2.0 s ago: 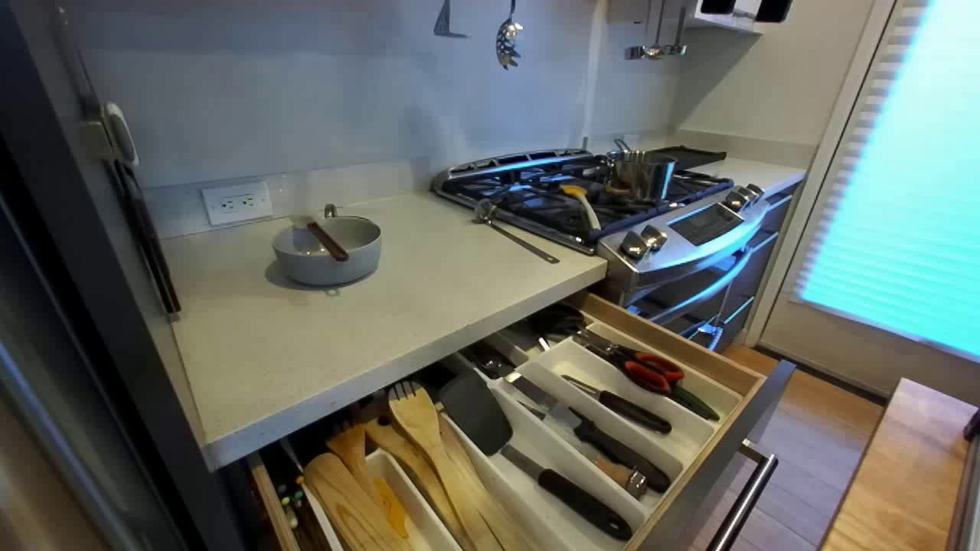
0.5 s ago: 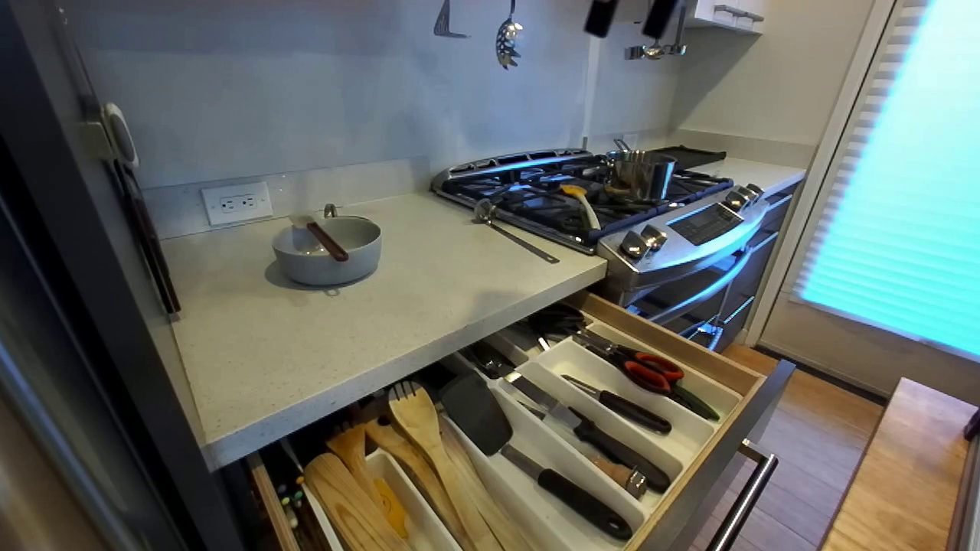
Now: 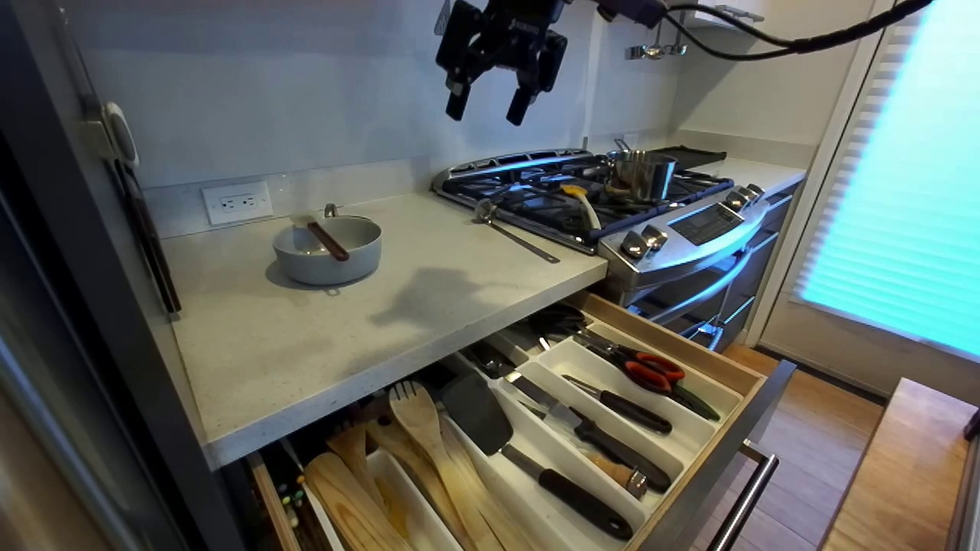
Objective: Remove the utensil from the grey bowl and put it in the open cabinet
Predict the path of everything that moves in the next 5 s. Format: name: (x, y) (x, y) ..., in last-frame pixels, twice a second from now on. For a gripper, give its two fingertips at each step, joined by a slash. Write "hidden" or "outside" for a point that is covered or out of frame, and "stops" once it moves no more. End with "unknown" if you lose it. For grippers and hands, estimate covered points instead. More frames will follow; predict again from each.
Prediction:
brown-handled utensil: (323, 239) (323, 239) (323, 239) (323, 239) (323, 239) (323, 239) (323, 239) (322, 227) (321, 209) (319, 190) (349, 143)
gripper: (511, 122)/(457, 118) (501, 124)/(446, 120) (437, 163)/(385, 171) (342, 220)/(283, 231) (353, 231)/(293, 242) (369, 249)/(310, 256) (378, 246)/(318, 252) (365, 256)/(328, 260) (351, 255)/(336, 257) (340, 217)/(324, 219) (355, 208)/(338, 209)

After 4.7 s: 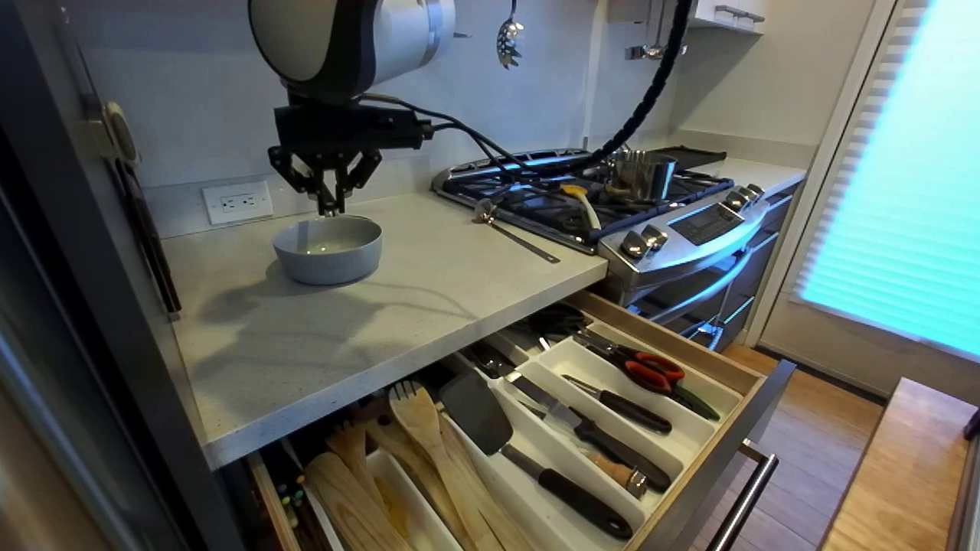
brown-handled utensil: (318, 184) (365, 123) (411, 62) (449, 14) hidden hidden hidden hidden hidden hidden hidden
gripper: (340, 209)/(324, 211) (374, 201)/(357, 203) (449, 134)/(433, 134) (476, 55)/(460, 54) outside outside outside outside outside outside outside

